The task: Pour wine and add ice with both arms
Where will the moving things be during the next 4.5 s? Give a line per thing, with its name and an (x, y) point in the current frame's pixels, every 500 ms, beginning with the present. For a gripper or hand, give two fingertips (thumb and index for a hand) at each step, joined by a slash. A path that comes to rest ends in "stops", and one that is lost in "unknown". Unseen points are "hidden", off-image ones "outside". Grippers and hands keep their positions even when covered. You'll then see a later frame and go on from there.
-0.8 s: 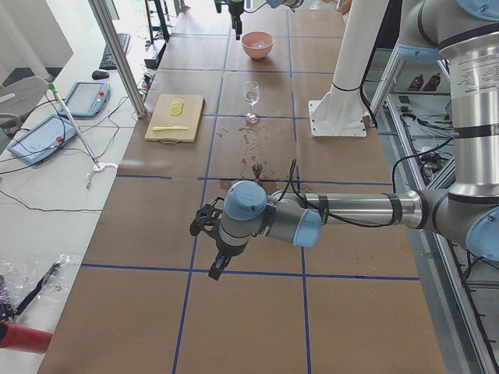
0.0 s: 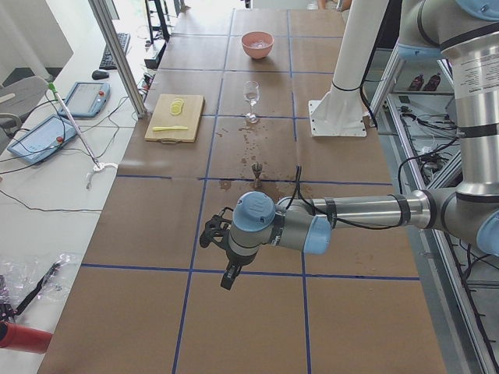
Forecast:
human hand: (338, 8)/(339, 11) (339, 9)/(340, 13) (340, 11)/(341, 14) (340, 10)/(342, 14) (340, 9)/(342, 13) outside outside outside outside (425, 84)/(430, 90)
robot's left gripper: (229, 284)/(242, 257) (246, 292)/(255, 264) (249, 285)/(256, 256) (249, 284)/(256, 255) (248, 284)/(256, 255) (247, 282)/(255, 254) (243, 278)/(252, 250) stops
robot's right gripper: (248, 7)/(244, 0) (262, 3)/outside outside outside (263, 4)/outside (262, 7)/(261, 0) stops

